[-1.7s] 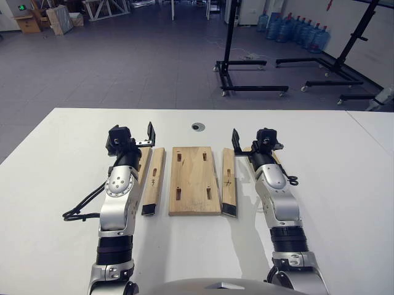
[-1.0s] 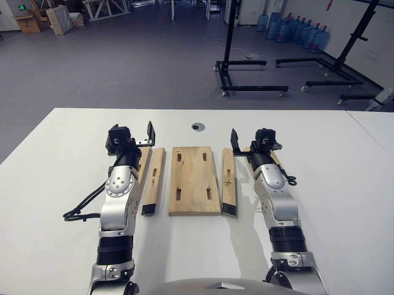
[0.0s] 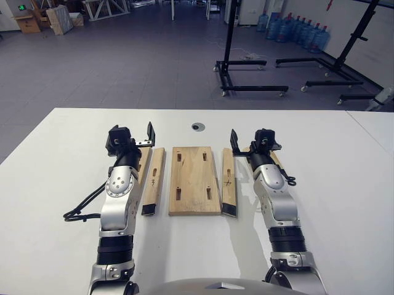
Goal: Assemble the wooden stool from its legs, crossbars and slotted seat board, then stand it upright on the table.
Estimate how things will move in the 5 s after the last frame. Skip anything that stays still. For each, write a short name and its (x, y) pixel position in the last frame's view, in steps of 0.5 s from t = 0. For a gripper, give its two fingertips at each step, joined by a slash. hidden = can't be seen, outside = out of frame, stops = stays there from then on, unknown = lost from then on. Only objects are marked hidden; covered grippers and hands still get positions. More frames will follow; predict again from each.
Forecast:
left gripper: (116, 125)/(150, 122) (111, 125)/(146, 122) (105, 125)/(142, 122) (104, 125)/(141, 122) (105, 126)/(143, 122) (107, 126)/(145, 122) (109, 126)/(146, 122) (110, 126)/(147, 122) (107, 126)/(145, 122) (104, 126)/(141, 122) (102, 127)/(139, 123)
right gripper: (233, 129)/(264, 129) (249, 143)/(278, 141) (266, 157)/(292, 153) (268, 164)/(294, 159) (263, 166)/(289, 162) (263, 163)/(289, 160) (262, 163)/(287, 160) (260, 165)/(285, 161) (263, 164)/(287, 161) (266, 160)/(287, 158) (265, 157)/(284, 155)

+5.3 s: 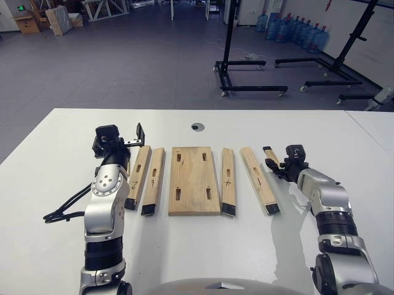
short wooden crossbar with black ends: (275, 162) (275, 162) (273, 162) (283, 142) (229, 137) (176, 132) (176, 133) (174, 135) (163, 139) (137, 145) (122, 149)
left gripper: (102, 127)/(139, 123) (106, 126)/(143, 122) (105, 126)/(142, 122) (107, 130)/(138, 121) (140, 128)/(162, 115) (172, 125)/(187, 109) (170, 125)/(181, 112) (175, 125)/(181, 118) (164, 128)/(169, 123) (136, 134)/(141, 130) (120, 139)/(123, 135)
right gripper: (266, 159)/(287, 158) (268, 165)/(288, 163) (270, 165)/(281, 163) (278, 145)/(289, 143) (228, 144)/(238, 139) (179, 143)/(186, 135) (178, 144)/(187, 136) (178, 146)/(186, 137) (187, 145)/(198, 134) (199, 146)/(217, 134) (197, 153)/(218, 143)

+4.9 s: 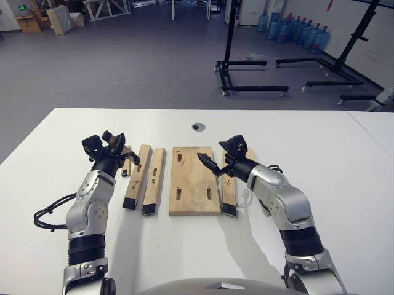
short wooden crossbar with black ends: (121, 148) (125, 154) (127, 155) (131, 155) (134, 157) (135, 158) stops
left gripper: (119, 138)/(122, 133) (122, 144)/(127, 140) (124, 145)/(129, 141) (128, 143)/(133, 141) (128, 153)/(139, 151) (128, 153)/(143, 150) (121, 94)/(139, 94) (121, 94)/(142, 94) (125, 129)/(147, 128) (121, 151)/(144, 153) (117, 173)/(142, 178)
right gripper: (197, 153)/(219, 143) (196, 155)/(217, 145) (195, 156)/(216, 146) (195, 157)/(215, 146) (193, 158)/(214, 147) (192, 159)/(213, 147) (193, 159)/(213, 147) (193, 159)/(213, 149) (194, 159)/(215, 149) (198, 158)/(219, 149) (201, 157)/(223, 148)

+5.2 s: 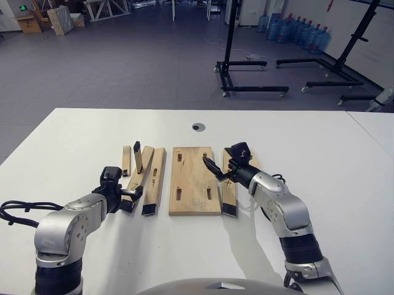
short wooden crossbar with black ends: (138, 157) (136, 157) (134, 156) (127, 134) (128, 75) (157, 89) (170, 99) (179, 103) (188, 107) (198, 105) (198, 108)
wooden leg marked 2: (137, 179) (136, 178) (134, 177) (136, 155) (164, 96) (195, 110) (205, 121) (212, 121) (219, 121) (226, 115) (224, 113)
left gripper: (116, 182)/(141, 187) (118, 182)/(139, 186) (121, 182)/(137, 184) (127, 164)/(139, 165) (155, 116)/(166, 115) (183, 132)/(193, 131) (188, 139)/(198, 139) (186, 136)/(195, 136) (183, 133)/(192, 133) (174, 133)/(187, 133) (163, 138)/(183, 138)
right gripper: (203, 157)/(225, 148) (201, 157)/(223, 149) (200, 158)/(222, 149) (203, 152)/(224, 145) (217, 116)/(232, 108) (212, 87)/(220, 68) (201, 87)/(209, 67) (209, 90)/(212, 78) (217, 93)/(215, 88) (223, 94)/(218, 94) (219, 96)/(214, 102)

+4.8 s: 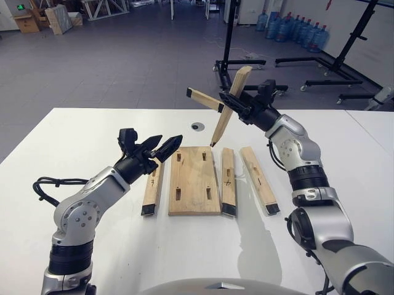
short wooden crossbar with black ends: (206, 100) (188, 120) (184, 134) (185, 136) (188, 135) stops
wooden leg marked 2: (230, 107) (217, 121) (212, 132) (212, 134) stops
slotted wooden seat board: (194, 181) (194, 181) (194, 181) (193, 183) (189, 188) (183, 188) (182, 187) stops
left gripper: (163, 135)/(183, 135) (163, 143)/(183, 142) (164, 144)/(185, 143) (166, 144)/(187, 144) (169, 146)/(189, 146) (170, 146)/(190, 146) (167, 142)/(187, 141) (163, 138)/(183, 137) (151, 124)/(171, 119) (128, 129)/(146, 118) (116, 132)/(134, 118)
right gripper: (225, 91)/(219, 93) (209, 104)/(205, 116) (201, 118)/(199, 132) (201, 120)/(199, 134) (204, 121)/(203, 132) (206, 125)/(203, 134) (216, 125)/(211, 137) (226, 125)/(220, 140) (252, 124)/(239, 138) (262, 157)/(244, 165) (268, 179)/(250, 183)

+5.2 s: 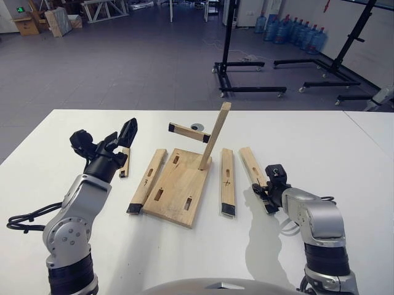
wooden leg marked 1: (259, 180) (246, 163) (204, 115) (185, 125) (182, 128) (174, 129) (151, 120) (143, 118) (146, 121) stops
left gripper: (117, 132)/(135, 118) (131, 124)/(148, 113) (171, 109)/(182, 106) (183, 100)/(183, 89) (185, 101)/(186, 93) (177, 104)/(180, 98) (156, 98)/(163, 97) (149, 96)/(157, 97) (152, 99)/(160, 100) stops
right gripper: (268, 182)/(252, 185) (257, 170)/(245, 174) (222, 131)/(215, 142) (205, 141)/(196, 152) (201, 142)/(193, 153) (210, 139)/(206, 153) (206, 158)/(202, 185) (180, 172)/(178, 207) (169, 174)/(173, 208) (173, 176)/(180, 210) (175, 179)/(173, 213)

